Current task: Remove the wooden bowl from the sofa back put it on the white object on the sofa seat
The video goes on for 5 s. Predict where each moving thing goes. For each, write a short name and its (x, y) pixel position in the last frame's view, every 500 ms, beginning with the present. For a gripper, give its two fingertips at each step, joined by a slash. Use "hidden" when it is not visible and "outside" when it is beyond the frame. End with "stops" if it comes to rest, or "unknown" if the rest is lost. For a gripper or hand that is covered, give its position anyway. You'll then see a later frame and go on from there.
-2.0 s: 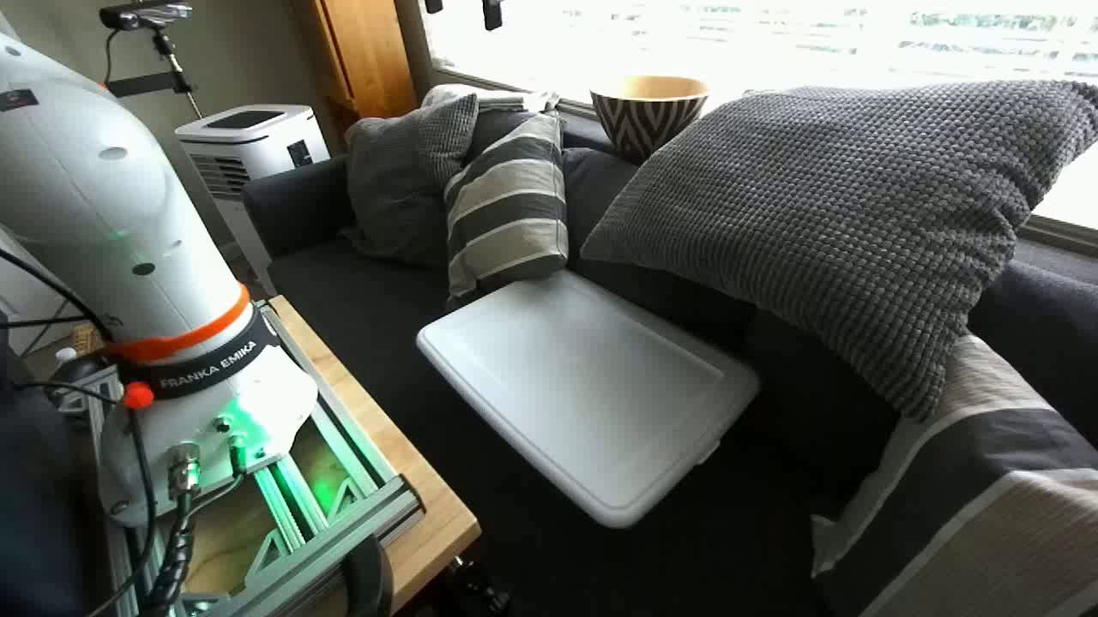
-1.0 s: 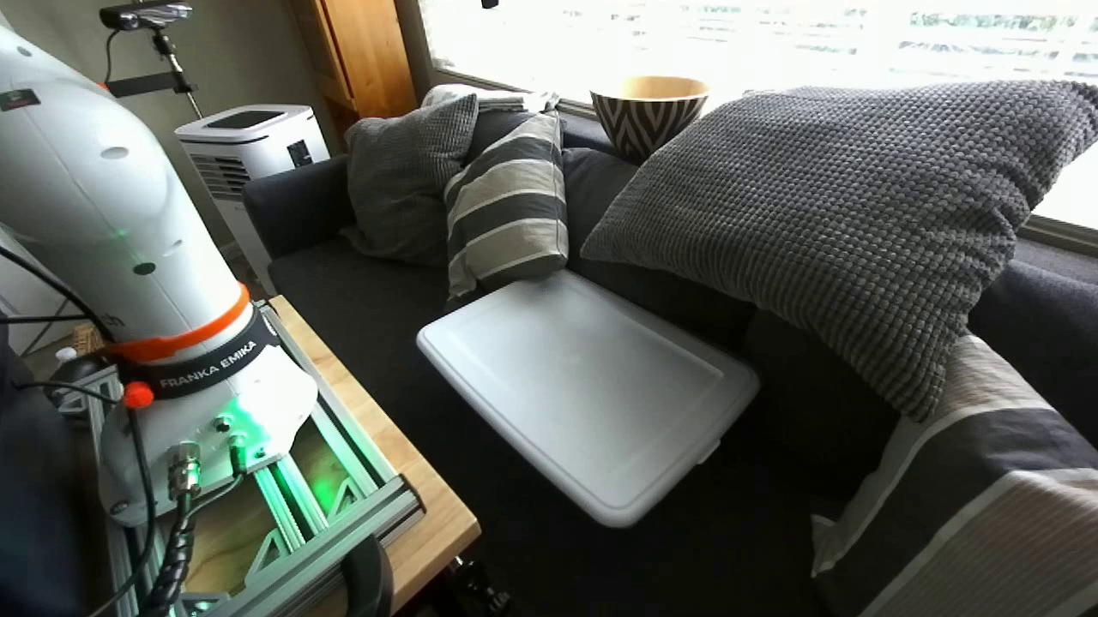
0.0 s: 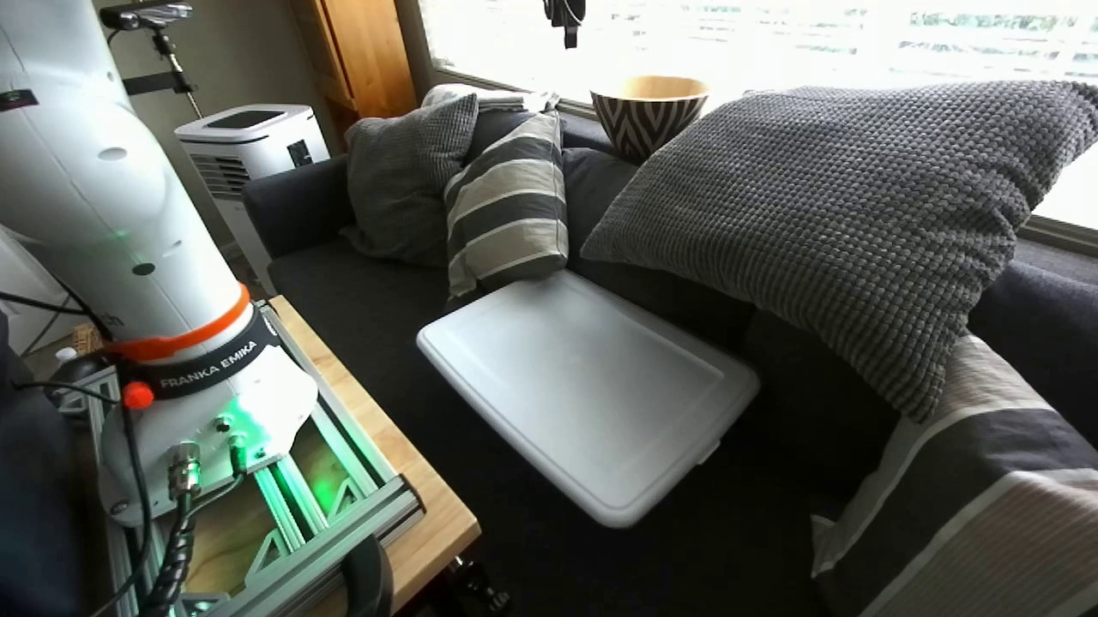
gripper: (572, 48)/(559, 29) (605, 69)/(596, 50) (610, 80)/(604, 62) (611, 78)/(605, 61) (612, 88)/(609, 68) (618, 107)/(621, 85) (623, 119)/(629, 95) (631, 128)/(642, 103) (634, 134)/(645, 110) (637, 132)/(642, 123) (635, 129)/(639, 122)

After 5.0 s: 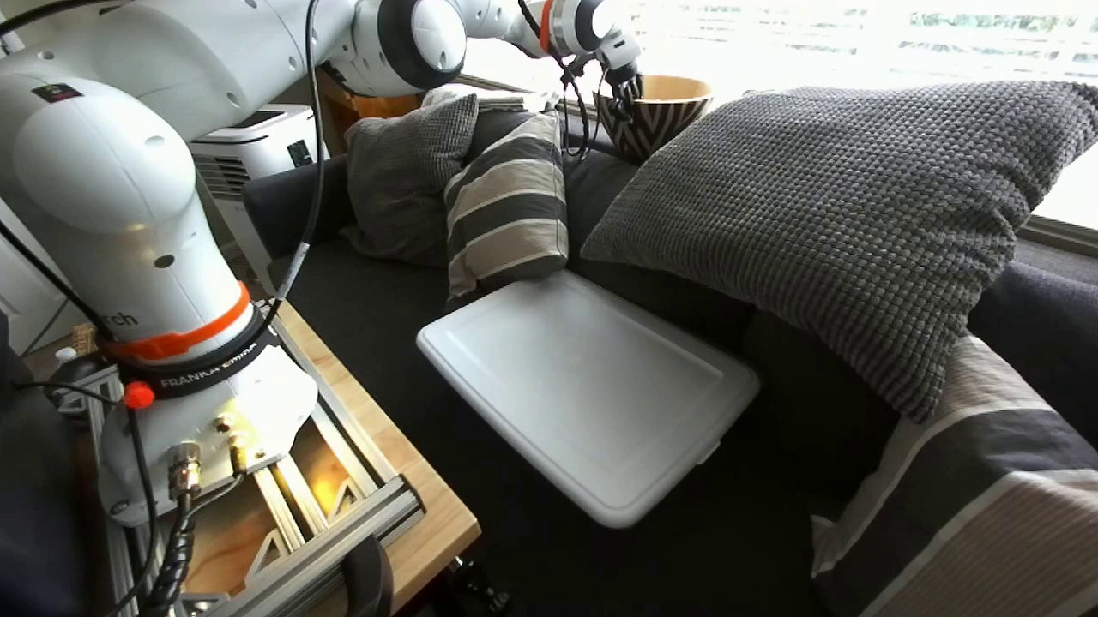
zebra-striped wooden bowl: (654, 117) (646, 114) (637, 114) (619, 115) (591, 117) (569, 121) (528, 132) (495, 137) (489, 147) (481, 192) (484, 234)
gripper: (635, 129)/(639, 122) (633, 126)/(637, 120) (631, 127)/(633, 120) (625, 131)/(625, 124) (610, 129)/(608, 121) (588, 137)/(586, 129) (555, 157)/(551, 149) (530, 159)/(524, 150) (528, 160)/(523, 151) (528, 219)/(520, 211) (544, 269)/(536, 258)

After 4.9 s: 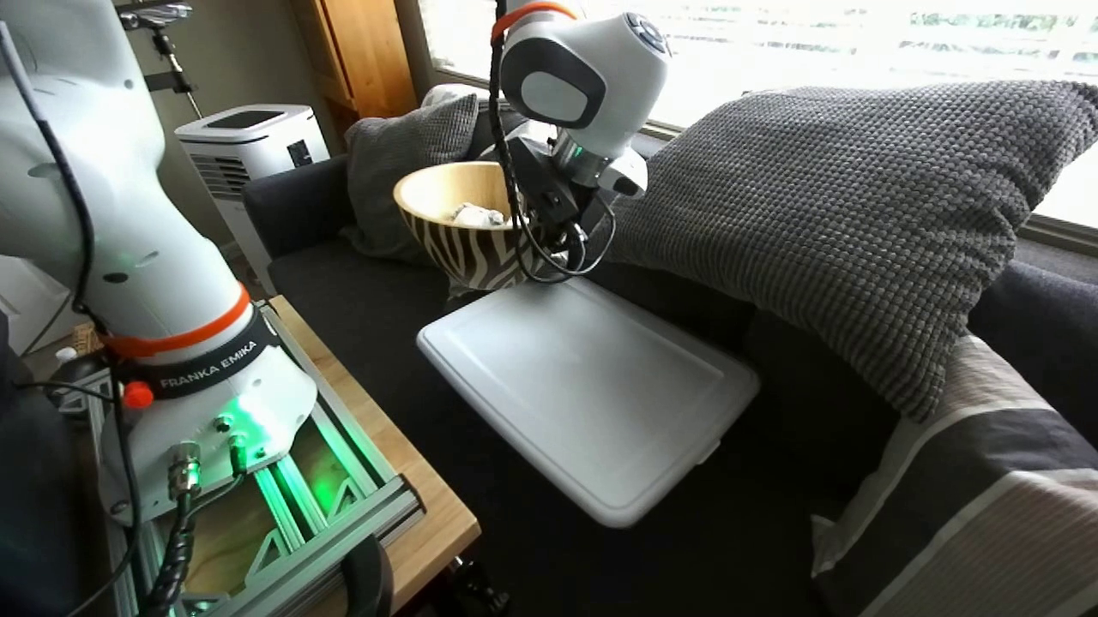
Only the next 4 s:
zebra-striped wooden bowl: (475, 225) (508, 260) (533, 299) (567, 316) (604, 326) (624, 329) stops
gripper: (538, 257)/(531, 247) (563, 302)/(557, 291) (572, 346)/(566, 334) (586, 375)/(584, 361) (602, 396)/(601, 382) (622, 387)/(623, 363) (582, 360)/(578, 305) (504, 315)/(502, 253) (531, 208)/(522, 157)

